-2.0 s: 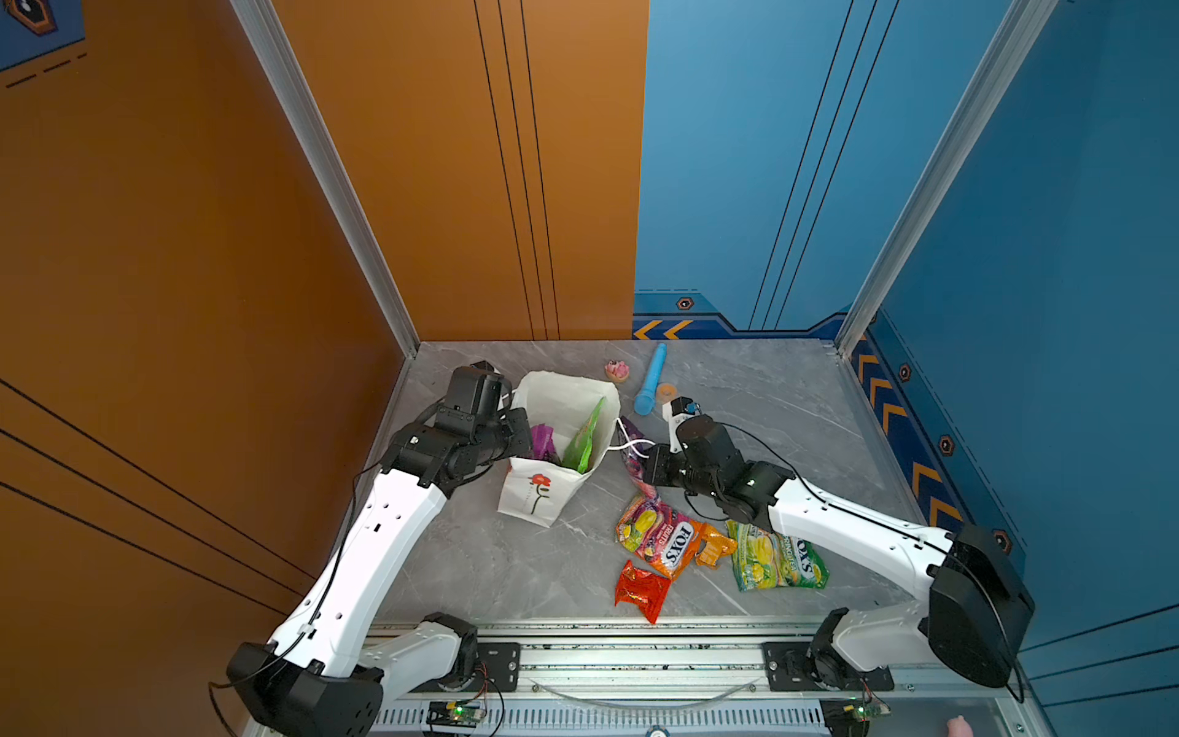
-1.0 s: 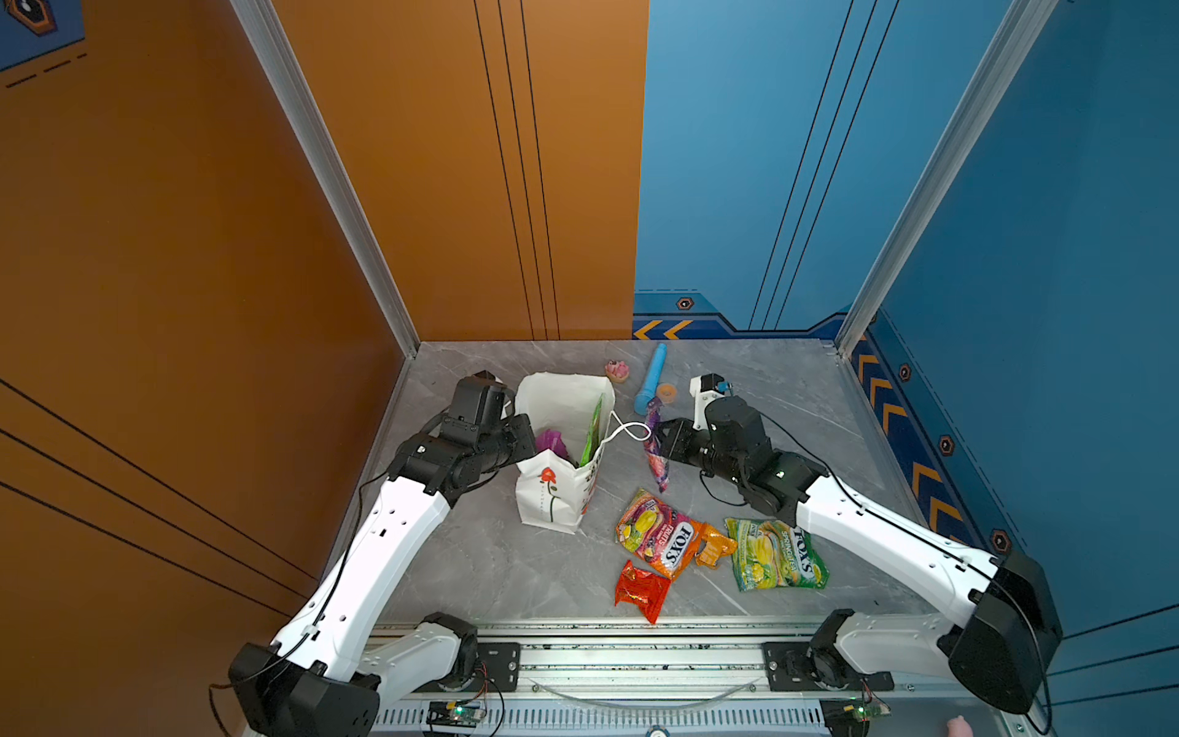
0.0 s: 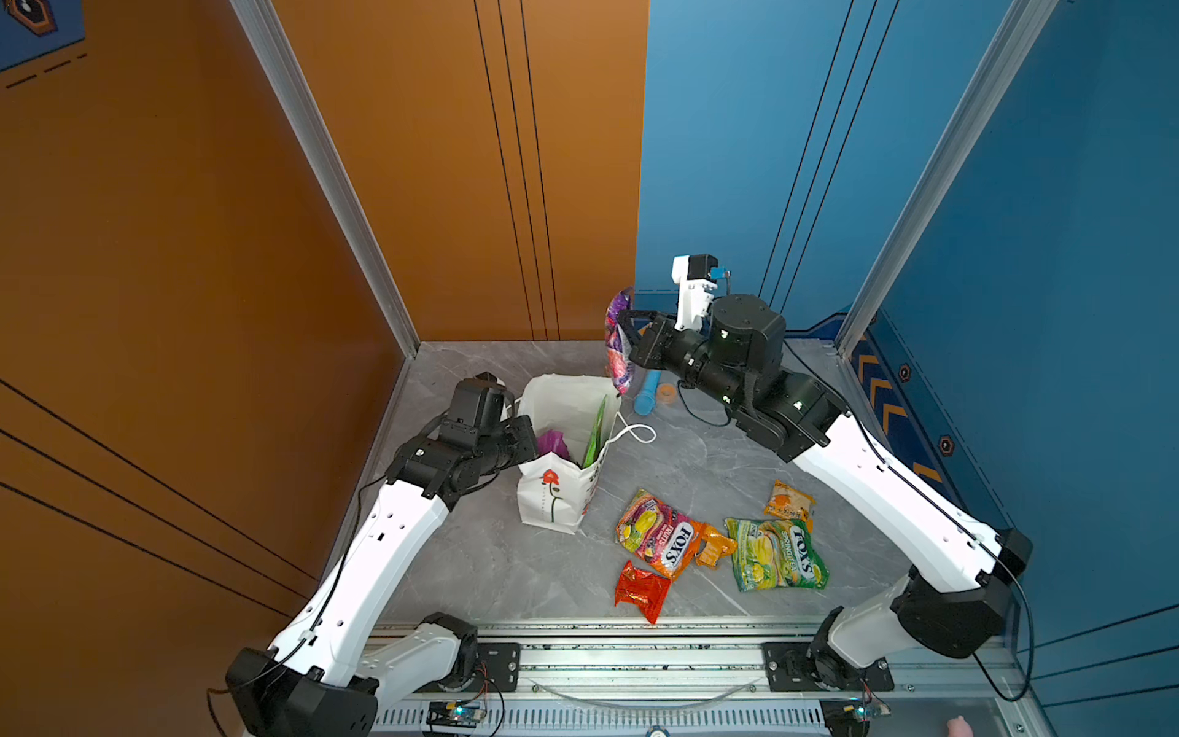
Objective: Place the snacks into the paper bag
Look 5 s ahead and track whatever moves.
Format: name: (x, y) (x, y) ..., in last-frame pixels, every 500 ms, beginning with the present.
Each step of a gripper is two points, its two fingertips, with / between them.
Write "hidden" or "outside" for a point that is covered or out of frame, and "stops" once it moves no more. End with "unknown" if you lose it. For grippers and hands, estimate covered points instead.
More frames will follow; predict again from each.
white paper bag: (564, 450) (566, 450) (565, 451) (562, 451) (554, 451) (553, 451) (545, 452) (545, 453) (545, 453) (538, 453) (531, 453)
purple candy packet: (619, 343) (564, 367) (550, 395) (545, 407) (538, 422) (534, 426) (533, 437) (555, 445) (567, 444) (560, 446) (551, 444)
robot's left gripper: (536, 437)/(536, 437) (540, 438)/(540, 438) (544, 439)/(544, 438) (543, 438)/(543, 438) (527, 441)/(527, 441) (524, 441)/(524, 441) (515, 443)/(515, 443) (516, 443)/(516, 443) (511, 442)/(511, 442) (504, 440)/(504, 440) (497, 445)/(498, 445)
robot's right gripper: (619, 315)/(620, 315) (560, 340)/(561, 340) (548, 377)/(549, 377) (536, 396)/(537, 395) (532, 428)/(533, 428) (530, 435)/(531, 434) (522, 444)/(523, 443) (535, 435)/(549, 429) (586, 431)/(605, 423) (663, 457)/(687, 455) (696, 510)/(717, 524)

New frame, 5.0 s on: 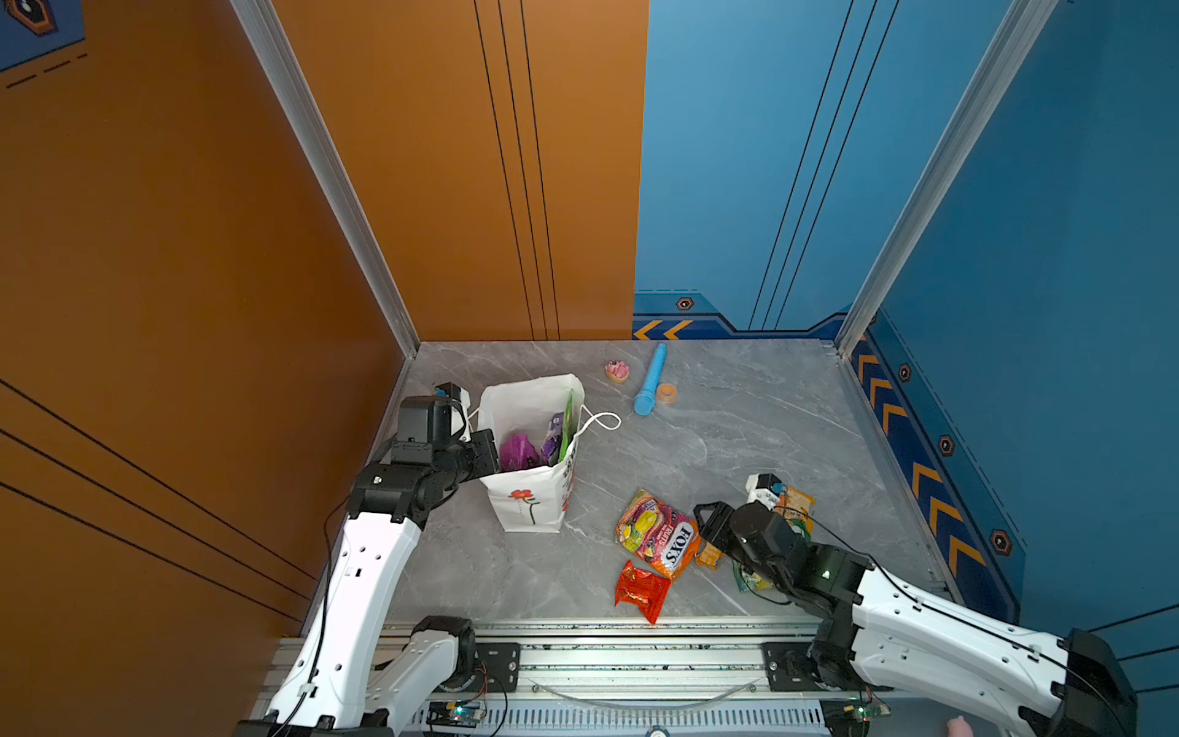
white paper bag: (531, 453) (529, 453) (527, 453) (525, 453) (522, 453) (522, 453) (523, 453) (525, 452) (549, 440) (562, 429) (570, 428)
purple candy packet: (551, 444) (550, 444) (549, 444) (547, 444) (544, 444) (544, 444) (545, 444) (547, 443) (566, 439) (578, 432) (588, 430)
orange and pink Fox's candy packet: (660, 534) (660, 534) (660, 534) (660, 534) (647, 525) (636, 518) (631, 516) (645, 513) (666, 509) (698, 489) (711, 435)
small orange wrapped snack: (713, 545) (713, 545) (713, 545) hidden hidden hidden hidden (720, 577) stops
robot's left gripper: (497, 445)/(498, 445) (493, 446)/(493, 446) (492, 446)/(492, 446) (490, 445)/(490, 445) (485, 444)/(485, 444) (485, 444)/(485, 443) (487, 443)/(487, 443) (490, 441)/(490, 441) (519, 421)/(519, 421) (546, 404)/(546, 404) (541, 411)/(541, 411)
robot's right gripper: (696, 509)/(717, 524) (685, 533)/(707, 552) (679, 542)/(700, 561) (671, 546)/(688, 563) (664, 533)/(678, 550) (640, 523)/(653, 537) (644, 532)/(646, 535) (658, 526)/(658, 526) (678, 516)/(679, 516) (703, 498)/(704, 499) (718, 432)/(719, 432)

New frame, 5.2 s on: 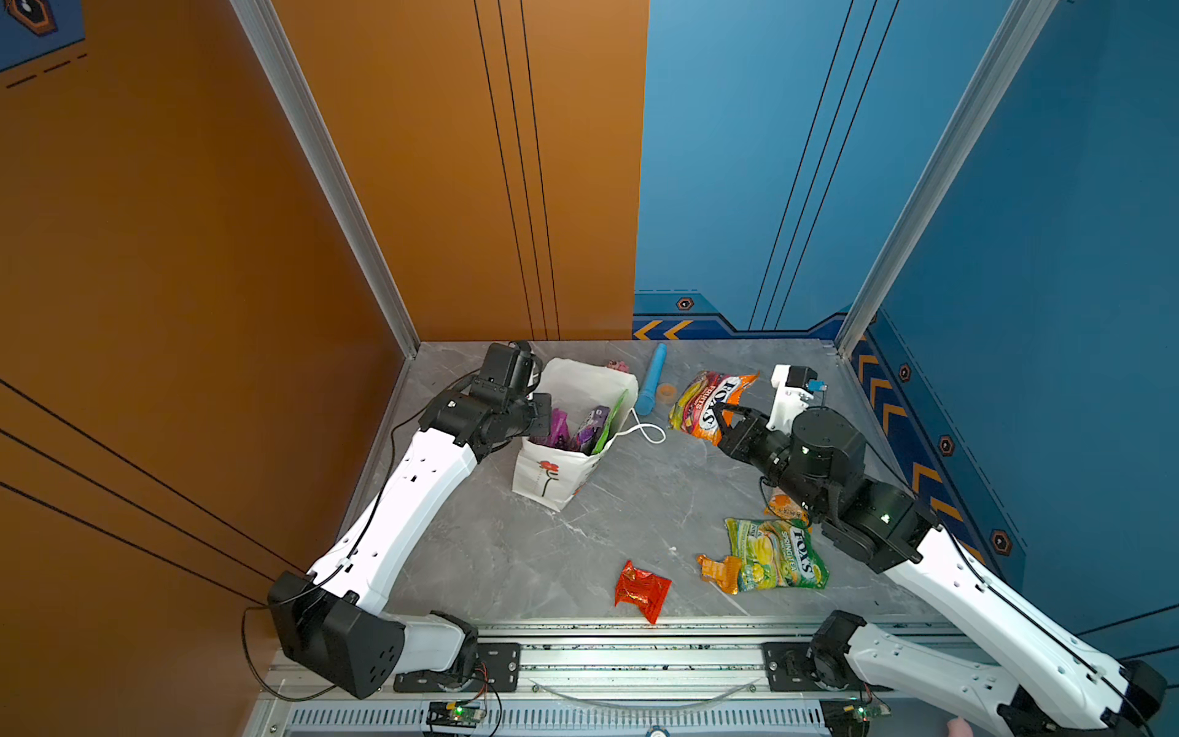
orange and pink Fox's candy packet: (711, 405) (665, 391) (619, 402) (591, 416) (588, 422) (582, 427) (580, 424) (577, 420) stops
robot's right gripper: (715, 407)/(715, 407) (671, 388)/(672, 388) (622, 397)/(623, 397) (596, 410)/(596, 410) (584, 412)/(585, 412) (572, 431)/(572, 431) (571, 420)/(572, 420) (560, 415)/(561, 416) (558, 417)/(567, 419) (581, 404)/(600, 406) (635, 403)/(654, 405)

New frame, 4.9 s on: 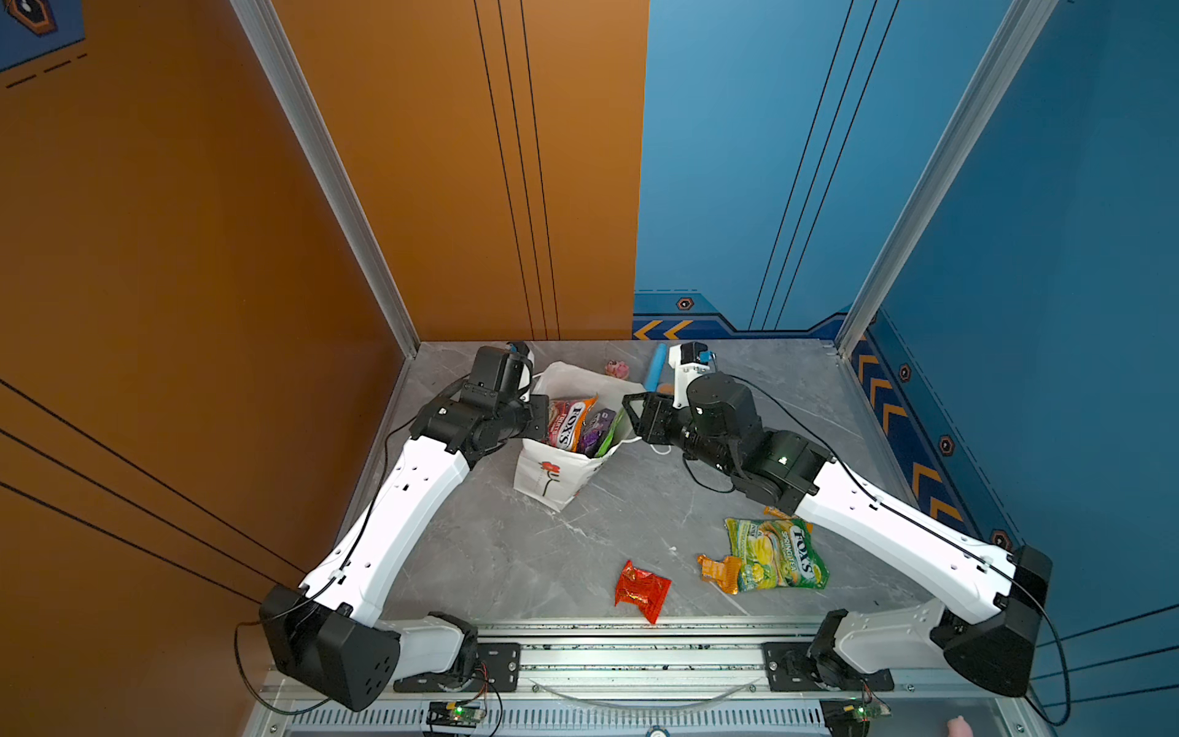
green and yellow Fox's candy packet: (776, 555) (776, 555) (776, 555) (776, 555) (762, 549) (736, 539) (724, 534) (721, 532) (718, 527) (726, 518) (739, 505)
small orange wrapped snack: (718, 573) (718, 573) (718, 573) (718, 573) (709, 567) (684, 557) (672, 553) stops
robot's right gripper: (625, 400)/(644, 402) (699, 430)/(719, 434) (759, 484)/(787, 499) (794, 521)/(828, 555) (788, 534)/(816, 570) (743, 530)/(769, 557) (742, 525)/(772, 541) (732, 537)/(746, 543) (732, 533)/(737, 535) (742, 519)/(746, 521) (752, 507)/(754, 508)

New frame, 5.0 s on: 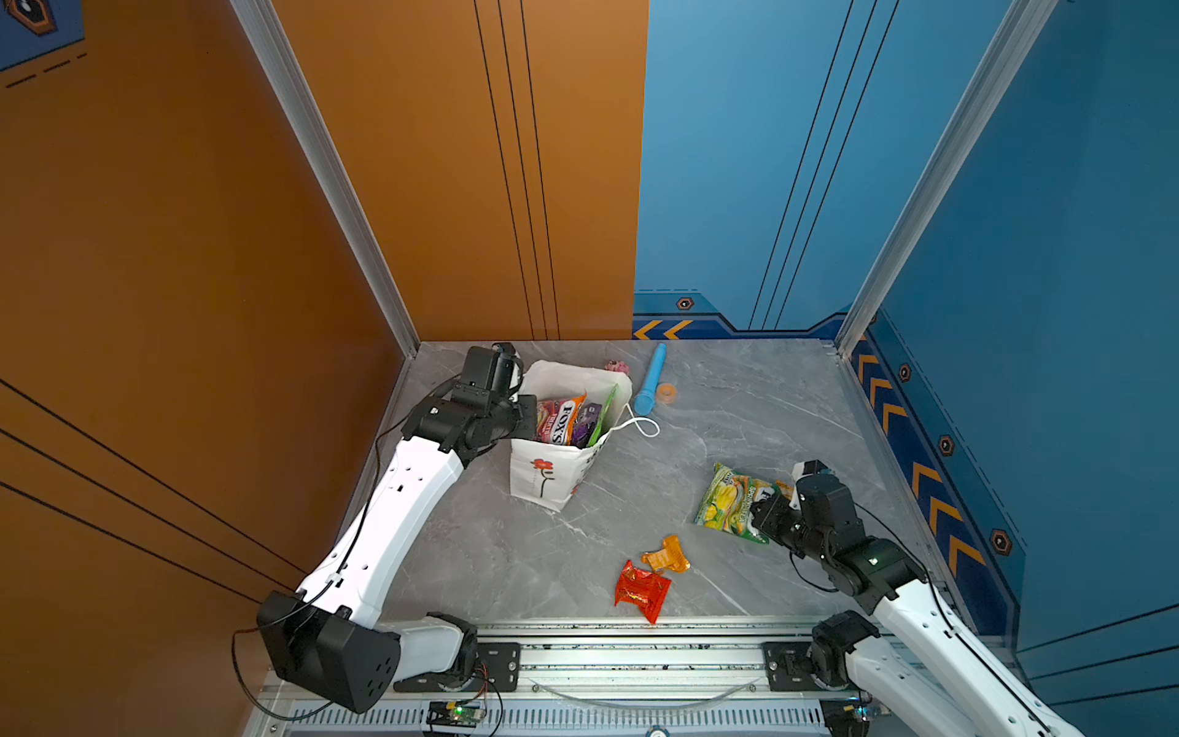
green and yellow Fox's candy packet: (739, 505) (739, 475) (700, 438) (661, 400) (615, 381) (589, 409) (578, 415) stops
robot's right gripper: (752, 507)/(754, 508) (751, 478)/(752, 478) (753, 435)/(753, 435) (739, 382)/(740, 382) (632, 384)/(632, 384) (606, 411)/(607, 411) (592, 412)/(593, 412) (587, 412)/(587, 413) (577, 410)/(578, 410) (568, 414)/(569, 414) (565, 414)/(574, 414)

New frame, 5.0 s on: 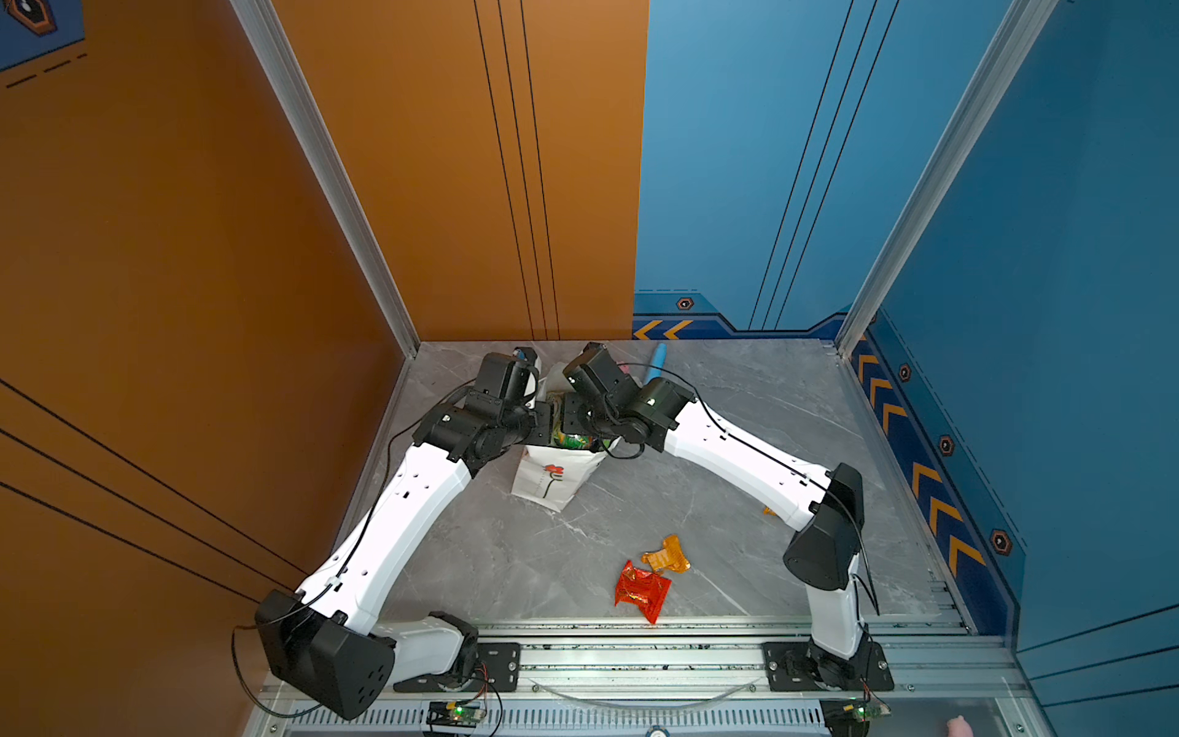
square orange snack packet: (790, 507) (790, 507) (790, 507) (790, 507) (790, 507) (790, 507) (789, 506) (772, 499) (774, 497) (772, 494) (755, 501)
robot's right gripper: (565, 413)/(574, 414) (573, 401)/(593, 402) (636, 398)/(655, 399) (763, 435)/(782, 445) (782, 468)/(803, 486) (790, 484)/(811, 504) (785, 503)/(809, 523) (749, 502)/(774, 516) (759, 478)/(786, 492) (764, 481)/(789, 496) (754, 502)/(768, 510)

